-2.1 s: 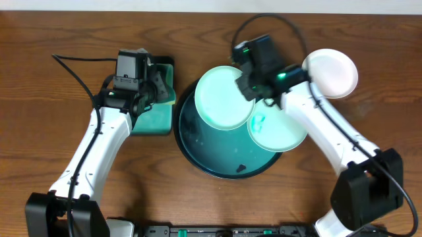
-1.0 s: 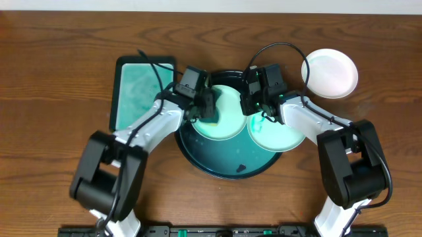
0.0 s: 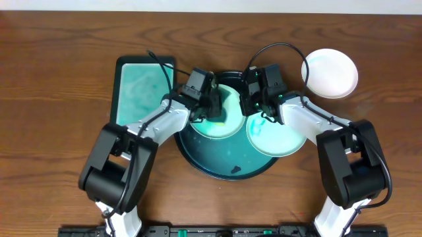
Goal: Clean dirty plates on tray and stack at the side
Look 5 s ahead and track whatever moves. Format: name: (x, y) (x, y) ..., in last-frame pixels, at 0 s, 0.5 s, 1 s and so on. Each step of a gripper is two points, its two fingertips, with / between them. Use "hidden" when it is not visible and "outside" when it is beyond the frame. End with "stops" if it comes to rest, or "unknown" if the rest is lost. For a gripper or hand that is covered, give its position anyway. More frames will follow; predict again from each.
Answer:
light green plate: (217, 112) (216, 112) (216, 111) (216, 111) (216, 111) (215, 113) (222, 93) (230, 85) (232, 79) (275, 59) (297, 59)
green and yellow sponge: (216, 108) (194, 101) (162, 90) (141, 90) stops
robot's left gripper: (221, 101)/(222, 101) (193, 93)/(194, 92) (158, 75)/(159, 74) (133, 78)/(134, 77) stops
robot's right gripper: (242, 100)/(242, 100) (242, 100)/(242, 100) (240, 81)/(240, 81) (242, 80)/(248, 76) (235, 104)/(243, 100) (238, 102)/(238, 102) (246, 71)/(246, 71) (238, 60)/(238, 60) (236, 59)/(236, 59) (296, 50)/(296, 50) (377, 73)/(377, 73)

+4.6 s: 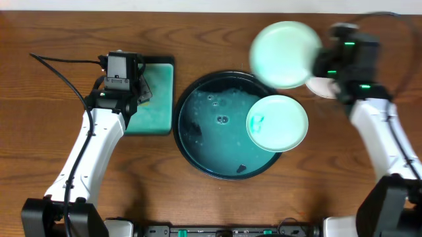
light green plate: (286, 55) (300, 60) (315, 66) (330, 72) stops
light green plate: (277, 123) (277, 123) (277, 123) (277, 123) (277, 123) (270, 120) (255, 117) (246, 118) (236, 118) stops
green and yellow sponge: (140, 90) (140, 90) (140, 90) (140, 90) (140, 90) (141, 90) (153, 91) (179, 94) (206, 96) (224, 106) (218, 109)
robot's left gripper: (133, 78)/(134, 77) (133, 78)/(134, 77) (133, 78)/(134, 77) (133, 78)/(134, 77) (133, 78)/(134, 78) (133, 77)/(134, 77) (143, 76)/(144, 75) (178, 80)/(180, 80) (207, 84)/(209, 84) (234, 102)/(235, 102) (213, 104)/(215, 103)
robot's right gripper: (319, 51)/(319, 51) (374, 76)/(374, 76) (345, 78)/(367, 95) (315, 108)/(346, 119) (299, 126)/(328, 136) (304, 123)/(304, 123) (278, 115)/(278, 115) (262, 120)/(265, 120) (260, 118)/(260, 118) stops

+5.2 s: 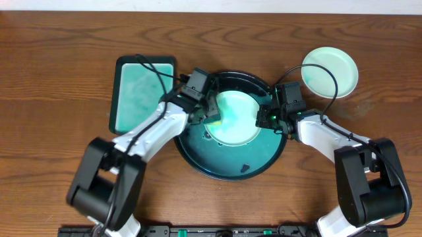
light green plate: (233, 118) (232, 118) (231, 118) (231, 118) (230, 115) (235, 97) (239, 78) (242, 79) (245, 82) (302, 67) (341, 60)
green and yellow sponge: (212, 109) (210, 107) (209, 105) (181, 95) (145, 95) (144, 97) stops
robot's left gripper: (213, 101)/(214, 101) (233, 118)/(235, 118) (211, 108)/(212, 108) (196, 79)/(197, 79) (139, 84)/(140, 83) (128, 87)/(146, 75) (121, 77)/(142, 63) stops
robot's right gripper: (259, 117)/(259, 117) (259, 118)/(259, 118) (258, 118)/(258, 118) (258, 118)/(258, 118) (257, 111)/(257, 111) (258, 84)/(258, 84) (247, 62)/(247, 62) (244, 61)/(244, 61) (266, 72)/(266, 72) (349, 61)/(349, 61) (359, 73)/(364, 78)

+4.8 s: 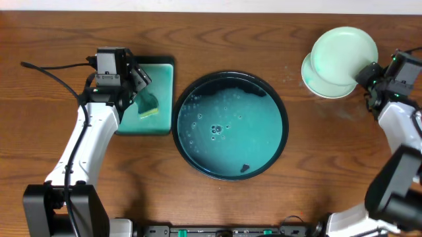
light green plate: (344, 56) (335, 66) (330, 72) stops
robot's left gripper: (121, 77)/(142, 63) (121, 77)/(142, 63) (121, 77)/(142, 63) (121, 77)/(142, 63) (121, 77)/(142, 63) (121, 77)/(142, 63) (121, 77)/(142, 63) (121, 77)/(142, 63) (121, 77)/(142, 63) (121, 79)/(143, 66) (110, 74)/(139, 70)
robot's right gripper: (370, 72)/(370, 72) (343, 72)/(363, 91) (325, 101)/(359, 115) (304, 132)/(338, 142) (309, 140)/(343, 150) (313, 142)/(349, 143) (305, 133)/(340, 131) (302, 136)/(336, 133) stops

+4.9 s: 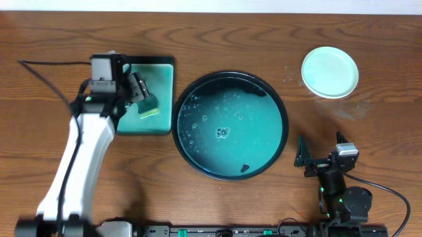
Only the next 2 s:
robot's left gripper: (116, 81)/(142, 74) (114, 100)/(145, 108) (107, 129)/(137, 128) stops

